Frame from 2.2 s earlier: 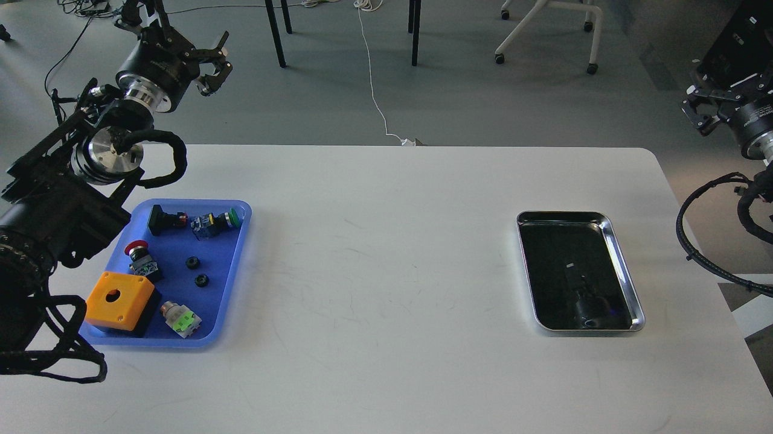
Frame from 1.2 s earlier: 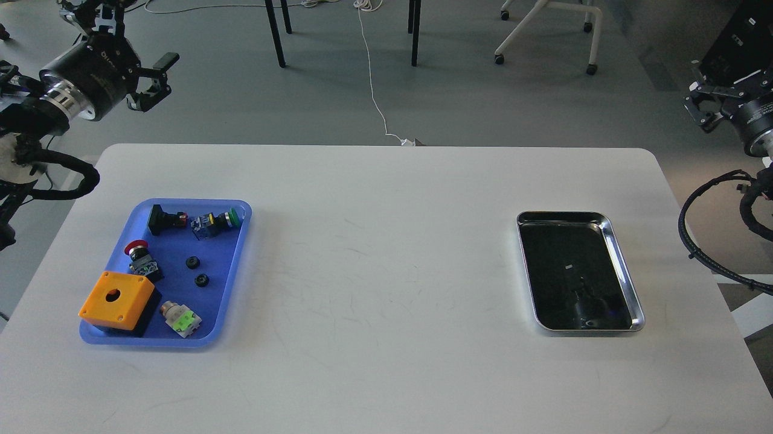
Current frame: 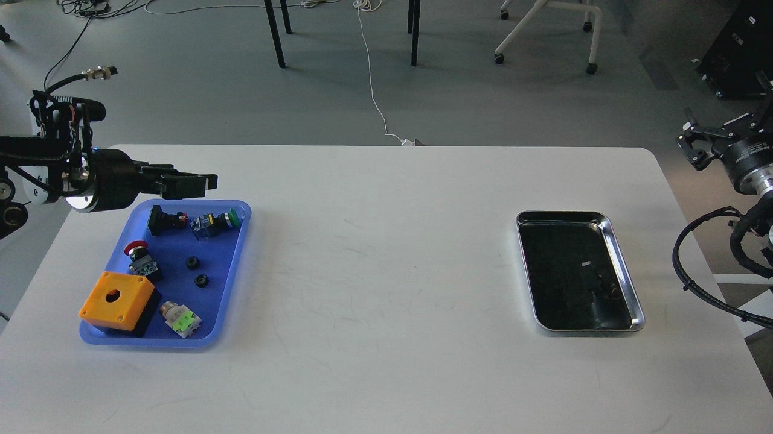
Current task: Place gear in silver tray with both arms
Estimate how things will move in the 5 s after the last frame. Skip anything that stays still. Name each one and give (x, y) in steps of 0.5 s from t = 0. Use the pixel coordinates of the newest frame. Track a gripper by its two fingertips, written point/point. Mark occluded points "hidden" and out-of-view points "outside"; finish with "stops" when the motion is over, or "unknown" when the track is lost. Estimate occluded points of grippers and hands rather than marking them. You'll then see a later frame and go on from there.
robot's left gripper: (213, 178)/(173, 171) (212, 243)/(180, 227) (206, 260)/(180, 248) (202, 258)/(186, 250) (202, 260)/(184, 252) (200, 266)/(186, 259) (197, 260)/(191, 257) (198, 199)/(192, 195) (392, 172)/(387, 166) (455, 248)/(451, 242) (425, 265)/(419, 257)
robot's right gripper: (757, 75)/(691, 108) (757, 81)/(692, 113) (757, 81)/(692, 113) (756, 83)/(692, 115) (756, 83)/(691, 116) (756, 84)/(691, 116) (760, 82)/(696, 115) outside/(717, 117) outside/(766, 139) outside/(766, 167) outside/(762, 168)

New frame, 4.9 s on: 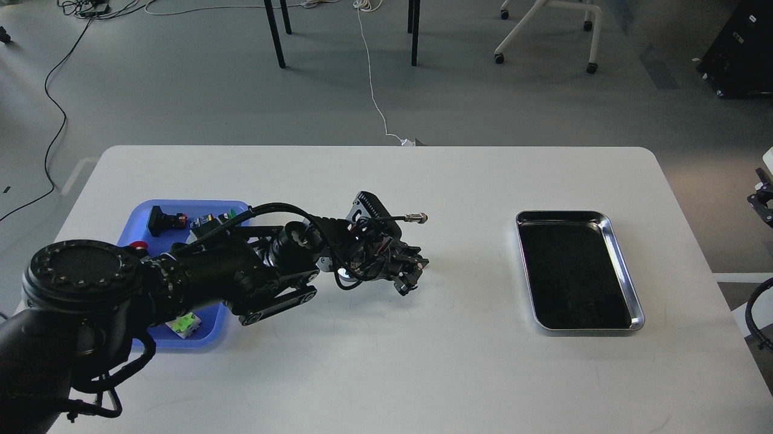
robot's left gripper: (424, 262)/(419, 255) (435, 271)/(419, 250) (491, 248)/(461, 223) (354, 2)/(363, 61) (186, 12)/(232, 61) (141, 23)/(191, 70) (139, 28)/(188, 75) (140, 30)/(189, 77) (143, 41)/(190, 87) stops
robot's right gripper: outside/(764, 168) outside/(767, 162) outside/(768, 107) outside/(688, 9) (476, 6)/(499, 51) (377, 209)/(411, 195) (410, 268)/(431, 249) (429, 275)/(448, 257) (426, 275)/(443, 261) (426, 271)/(438, 262) (428, 272)/(436, 265)

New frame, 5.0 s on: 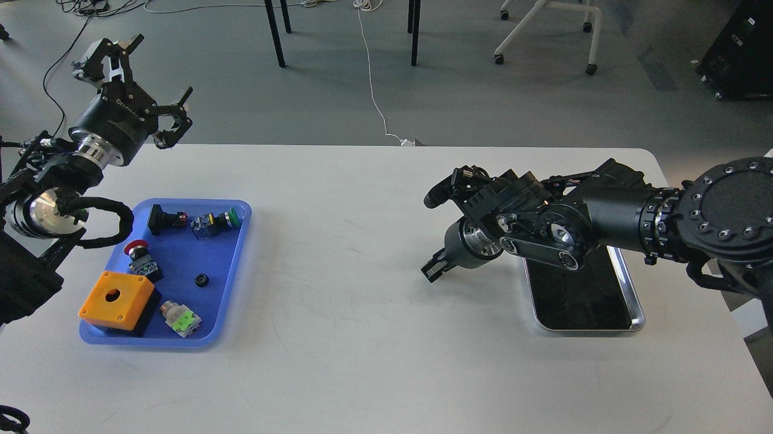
robot's left gripper: (136, 41)/(184, 87) (139, 34)/(187, 81) (154, 36)/(200, 83) (173, 41)/(214, 90) (214, 47)/(223, 99) (259, 186)/(229, 185) (241, 267)/(211, 235) (214, 280)/(186, 249) (210, 273)/(189, 251) (207, 279)/(195, 265) (207, 282)/(195, 268)
robot's right gripper: (428, 272)/(436, 265) (480, 207)/(489, 202) (588, 243)/(598, 239) (566, 260)/(600, 248) (542, 189)/(581, 190) (519, 93)/(542, 120) (540, 37)/(520, 87) (584, 76)/(540, 120) (603, 69)/(551, 110) stops

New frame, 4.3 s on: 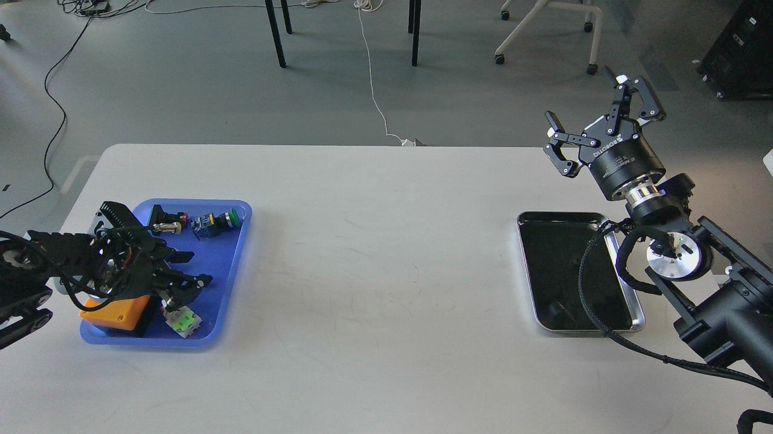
small black gear: (202, 281) (202, 281) (202, 281) (202, 281) (202, 281) (205, 277) hidden hidden hidden hidden (452, 310)
robot's left gripper: (209, 279)/(192, 260) (207, 282)/(195, 268) (213, 284)/(201, 269) (216, 290)/(204, 275) (217, 289)/(206, 276) (213, 280)/(206, 272) (239, 241)/(232, 234) (394, 224)/(388, 213) (472, 297)/(467, 285) (463, 317)/(452, 294) (457, 268)/(433, 237)
robot's right gripper: (603, 69)/(551, 110) (604, 68)/(552, 109) (603, 69)/(551, 110) (602, 70)/(550, 111) (601, 70)/(549, 111) (604, 68)/(552, 109) (608, 65)/(555, 107) (672, 92)/(620, 138) (729, 159)/(686, 206) (730, 157)/(687, 204) (726, 107)/(681, 158)

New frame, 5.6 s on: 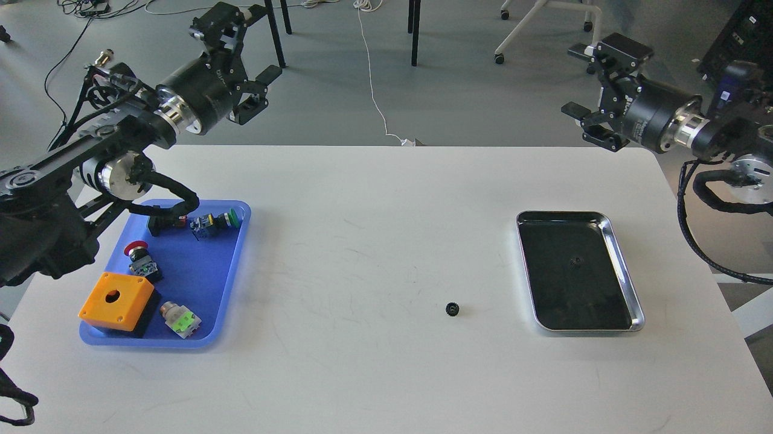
small black gear: (452, 310) (452, 310) (452, 310) hidden hidden hidden hidden hidden hidden (585, 301) (585, 301)
robot's left gripper: (261, 12)/(278, 68) (148, 0)/(197, 53) outside/(173, 50) (114, 4)/(168, 56) (108, 7)/(162, 59) (97, 15)/(152, 66) (85, 9)/(141, 61) (87, 7)/(143, 60) (84, 8)/(140, 61) outside/(146, 48) outside/(186, 44)
robot's right gripper: (572, 50)/(566, 105) (396, 169)/(433, 172) (415, 299)/(438, 271) (448, 330)/(460, 303) (440, 326)/(445, 312) (454, 320)/(457, 311) (518, 267)/(522, 258) (582, 292)/(588, 282) (586, 299)/(602, 275) (515, 123)/(551, 118) outside

